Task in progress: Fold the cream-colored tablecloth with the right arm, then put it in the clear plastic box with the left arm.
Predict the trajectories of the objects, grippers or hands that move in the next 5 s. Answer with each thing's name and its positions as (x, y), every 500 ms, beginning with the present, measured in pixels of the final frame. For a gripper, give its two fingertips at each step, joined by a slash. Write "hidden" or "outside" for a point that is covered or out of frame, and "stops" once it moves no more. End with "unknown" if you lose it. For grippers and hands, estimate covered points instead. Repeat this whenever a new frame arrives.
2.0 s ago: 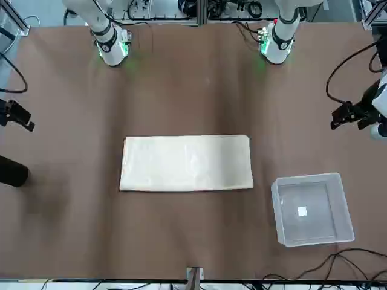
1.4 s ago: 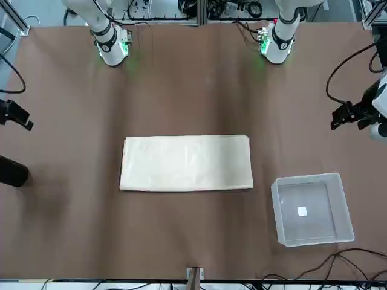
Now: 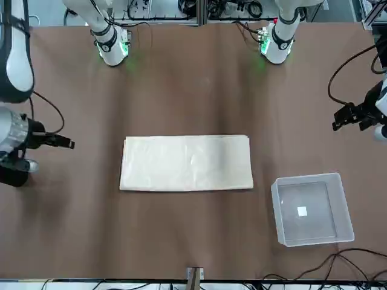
left gripper: (74, 148)/(74, 143) (90, 150)/(91, 146) (102, 163)/(103, 159) (111, 169)/(112, 164) (121, 171)/(121, 167) (128, 170)/(128, 167) (131, 167)/(131, 164) (133, 167)/(133, 163) stops
right gripper: (334, 130)/(333, 124) (330, 132)/(329, 126) (330, 132)/(329, 126) (330, 132)/(329, 126) (329, 133)/(329, 126) stops

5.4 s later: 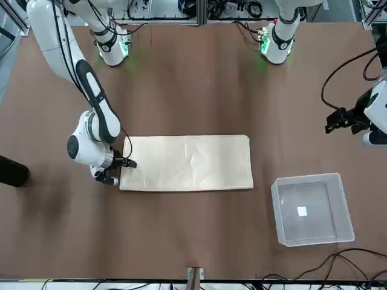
cream-colored tablecloth: (186, 163) (186, 163) (186, 164) (186, 164) (186, 164) (186, 164) (186, 163) (185, 163) (176, 161) (168, 161) (169, 158)
left gripper: (136, 167)/(136, 163) (135, 168)/(135, 164) (131, 170)/(131, 166) (129, 170)/(130, 166) (128, 170)/(129, 166) (129, 170)/(129, 166) (127, 168)/(128, 165) (125, 166)/(125, 162) (117, 163)/(117, 159) (112, 161)/(113, 156) (117, 154)/(119, 149)

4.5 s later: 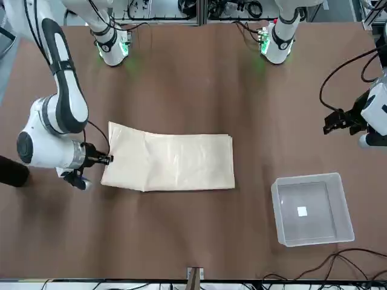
cream-colored tablecloth: (168, 161) (169, 158) (170, 156) (173, 154) (175, 152) (178, 152) (183, 153) (187, 154) (189, 155) stops
left gripper: (112, 161)/(113, 156) (117, 154)/(119, 149) (120, 151)/(123, 146) (127, 146)/(130, 141) (134, 140)/(137, 135) (142, 138)/(146, 133) (154, 137)/(157, 133) (165, 136)/(169, 132) (171, 139)/(175, 134) (168, 145)/(173, 141) (171, 146)/(175, 141)

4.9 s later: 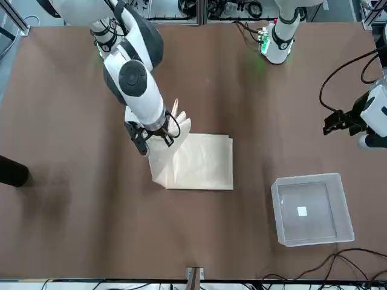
cream-colored tablecloth: (189, 155) (192, 156) (196, 157) (198, 157) (199, 158) (200, 159) (200, 159) stops
left gripper: (169, 146)/(174, 142) (178, 143)/(182, 139) (186, 141)/(190, 136) (193, 139)/(197, 135) (195, 143)/(199, 138) (197, 148)/(201, 143) (200, 149)/(205, 144) (200, 149)/(206, 144) (200, 151)/(207, 145) (193, 155)/(198, 149) (178, 160)/(182, 155)
right gripper: (325, 135)/(323, 128) (326, 135)/(324, 128) (326, 135)/(325, 129) (327, 135)/(326, 129) (328, 135)/(327, 129) (329, 135)/(328, 129) (329, 135)/(327, 129) (326, 134)/(325, 128) (320, 132)/(319, 126) (293, 135)/(293, 128) (257, 143)/(257, 136)

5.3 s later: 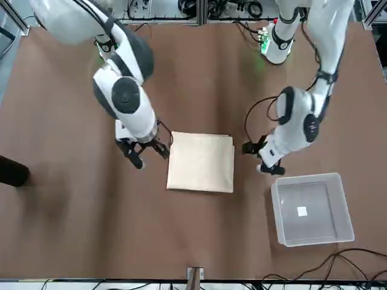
cream-colored tablecloth: (201, 162) (201, 162) (201, 162) (201, 162) (201, 163) (200, 163) (203, 164) (207, 164) (213, 162) (214, 159) (209, 158)
left gripper: (165, 158)/(169, 153) (139, 166)/(143, 160) (114, 173)/(117, 165) (80, 179)/(84, 171) (46, 171)/(51, 163) (15, 153)/(19, 147) (17, 148)/(21, 142) (22, 145)/(26, 139) (39, 148)/(42, 141) (43, 149)/(47, 143) (29, 143)/(33, 137)
right gripper: (242, 153)/(242, 146) (229, 166)/(230, 158) (223, 170)/(224, 162) (221, 172)/(221, 164) (216, 174)/(217, 167) (218, 176)/(219, 169) (223, 176)/(224, 170) (228, 175)/(229, 169) (232, 168)/(231, 163) (228, 161)/(227, 156) (215, 155)/(213, 150)

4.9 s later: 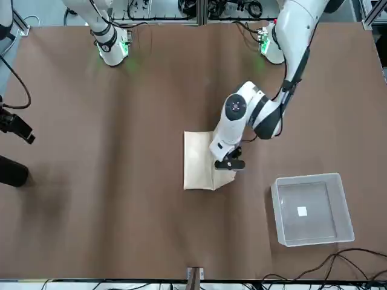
cream-colored tablecloth: (210, 158) (206, 159) (203, 160) (201, 160) (200, 161) stops
left gripper: (31, 144)/(35, 138) (23, 141)/(27, 135) (21, 139)/(25, 132) (21, 138)/(26, 132) (21, 138)/(26, 132) (21, 138)/(26, 132) (22, 138)/(27, 132) (22, 138)/(27, 132) (24, 138)/(28, 131) (30, 131)/(33, 125) (31, 128)/(34, 122)
right gripper: (217, 155)/(216, 150) (205, 154)/(204, 150) (197, 155)/(196, 150) (191, 157)/(190, 153) (184, 160)/(183, 155) (180, 161)/(180, 155) (175, 163)/(177, 155) (195, 164)/(195, 155) (210, 161)/(211, 151) (213, 154)/(215, 147) (216, 160)/(217, 155)

